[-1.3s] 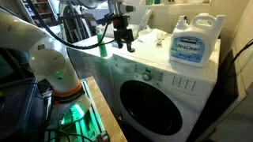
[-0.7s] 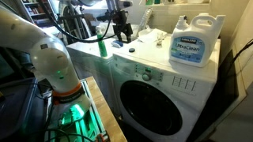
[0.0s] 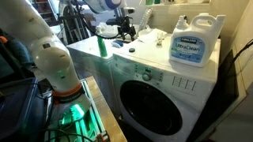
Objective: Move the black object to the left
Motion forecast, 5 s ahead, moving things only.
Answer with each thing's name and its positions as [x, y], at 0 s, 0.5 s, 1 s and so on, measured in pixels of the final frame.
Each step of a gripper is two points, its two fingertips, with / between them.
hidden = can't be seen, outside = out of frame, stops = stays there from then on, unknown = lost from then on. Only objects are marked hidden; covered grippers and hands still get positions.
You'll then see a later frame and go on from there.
small round black cap: [132, 50] [132, 50] [132, 50] [132, 49] [132, 47] [121, 27] [110, 23] [111, 28] [112, 35] [113, 42] [113, 49]
gripper: [133, 41]/[125, 40] [135, 47]/[127, 45] [134, 51]/[128, 49] [134, 51]/[129, 50] [134, 48]/[130, 47] [124, 24]/[118, 25] [112, 22]/[107, 24] [115, 26]/[109, 27] [115, 35]/[110, 36] [116, 42]/[112, 42] [114, 38]/[107, 38]

